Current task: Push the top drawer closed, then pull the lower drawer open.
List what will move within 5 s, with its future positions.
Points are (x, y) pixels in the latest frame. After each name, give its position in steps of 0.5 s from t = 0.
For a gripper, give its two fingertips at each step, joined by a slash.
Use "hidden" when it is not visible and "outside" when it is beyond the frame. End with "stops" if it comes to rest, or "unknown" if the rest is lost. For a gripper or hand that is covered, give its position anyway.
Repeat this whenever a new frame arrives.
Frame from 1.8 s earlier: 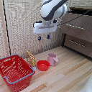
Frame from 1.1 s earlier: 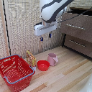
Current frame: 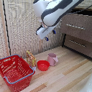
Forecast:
brown fabric drawer with metal handle: (78, 26) (78, 26) (78, 26) (78, 26) (78, 26) (78, 26) (78, 26) (79, 25) (79, 25) (81, 24) (83, 23)
gripper: (54, 34)/(48, 39) (56, 33)/(50, 40) (57, 30)/(53, 38) (59, 28)/(55, 36) (63, 26)/(60, 35) (68, 26)/(66, 34) (74, 24)/(72, 33) (78, 21)/(76, 30) (78, 24)/(76, 30) (80, 24)/(80, 26) (86, 22)/(85, 24)

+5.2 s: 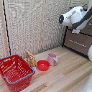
brown fabric drawer with metal handle: (80, 44) (80, 44) (80, 44) (80, 44) (80, 44) (80, 44) (80, 44) (80, 44) (80, 44) (79, 44) (77, 45)
gripper: (87, 22)/(87, 23) (87, 22)/(86, 24) (84, 19)/(81, 28) (81, 23)/(79, 31) (79, 31)/(77, 38) (80, 36)/(77, 43) (80, 38)/(77, 44) (80, 39)/(77, 45) (80, 42)/(79, 44) (79, 43)/(79, 43) (74, 44)/(74, 45)

